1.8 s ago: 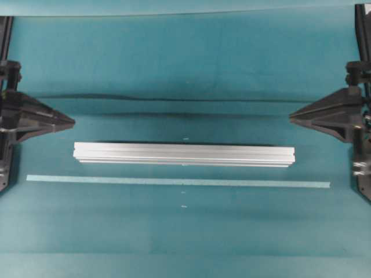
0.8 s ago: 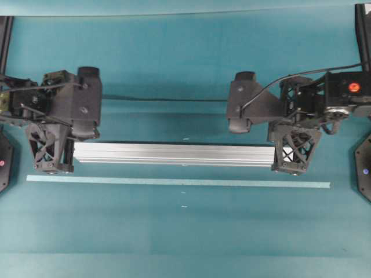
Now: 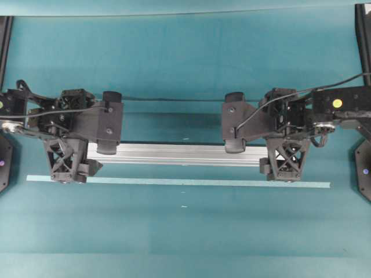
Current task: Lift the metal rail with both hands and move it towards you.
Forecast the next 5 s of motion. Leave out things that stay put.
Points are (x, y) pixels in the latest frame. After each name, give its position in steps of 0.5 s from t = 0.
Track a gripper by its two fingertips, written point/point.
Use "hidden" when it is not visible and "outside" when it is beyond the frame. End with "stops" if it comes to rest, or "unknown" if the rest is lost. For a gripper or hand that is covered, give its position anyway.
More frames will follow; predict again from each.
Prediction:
silver metal rail: (184, 155) (184, 155) (184, 155) (184, 155) (184, 155) (184, 155) (184, 156) (185, 153) (185, 145) (186, 138) (186, 127)
robot's left gripper: (116, 129)/(111, 170) (123, 132)/(119, 171) (123, 135)/(121, 172) (124, 138)/(122, 174) (116, 144)/(118, 171) (119, 151)/(119, 167) (119, 155)/(119, 169) (121, 154)/(120, 168) (120, 141)/(120, 156) (115, 131)/(115, 148) (107, 116)/(107, 135)
robot's right gripper: (260, 170)/(258, 132) (258, 174)/(256, 137) (256, 179)/(255, 144) (252, 180)/(252, 146) (252, 176)/(251, 148) (252, 169)/(252, 156) (252, 170)/(251, 156) (254, 166)/(254, 152) (265, 159)/(265, 143) (275, 156)/(276, 138) (289, 151)/(291, 131)

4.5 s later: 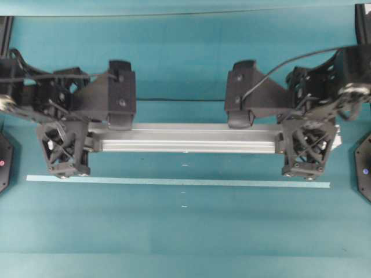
silver metal rail: (186, 138) (186, 127) (186, 117) (187, 116) (188, 117) (194, 129) (192, 142) (188, 152) (187, 161) (186, 166) (185, 168)
robot's left gripper: (115, 131)/(114, 147) (107, 116)/(106, 135) (99, 104)/(99, 125) (100, 104)/(99, 126) (100, 104)/(99, 125) (108, 119)/(108, 137) (112, 136)/(112, 152) (117, 146)/(117, 160) (117, 154)/(118, 168) (119, 160)/(120, 173) (120, 163)/(121, 176)
robot's right gripper: (275, 156)/(276, 138) (289, 150)/(291, 131) (293, 144)/(295, 123) (293, 145)/(295, 123) (294, 144)/(297, 122) (292, 150)/(295, 130) (277, 159)/(279, 142) (259, 167)/(262, 152) (254, 175)/(256, 161) (252, 178)/(254, 164) (251, 180)/(253, 166)

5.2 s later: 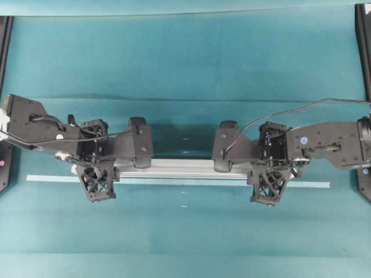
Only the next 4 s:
robot's left gripper: (122, 163)/(123, 176) (124, 164)/(125, 177) (126, 164)/(127, 177) (130, 165)/(131, 178) (127, 156)/(130, 188) (117, 152)/(120, 183) (112, 146)/(116, 178) (127, 150)/(130, 184) (128, 132)/(129, 172)
robot's right gripper: (251, 181)/(253, 167) (251, 181)/(253, 167) (249, 181)/(251, 167) (248, 185)/(251, 164) (245, 195)/(251, 162) (239, 198)/(247, 166) (241, 197)/(248, 165) (236, 183)/(243, 149) (241, 171)/(247, 132)

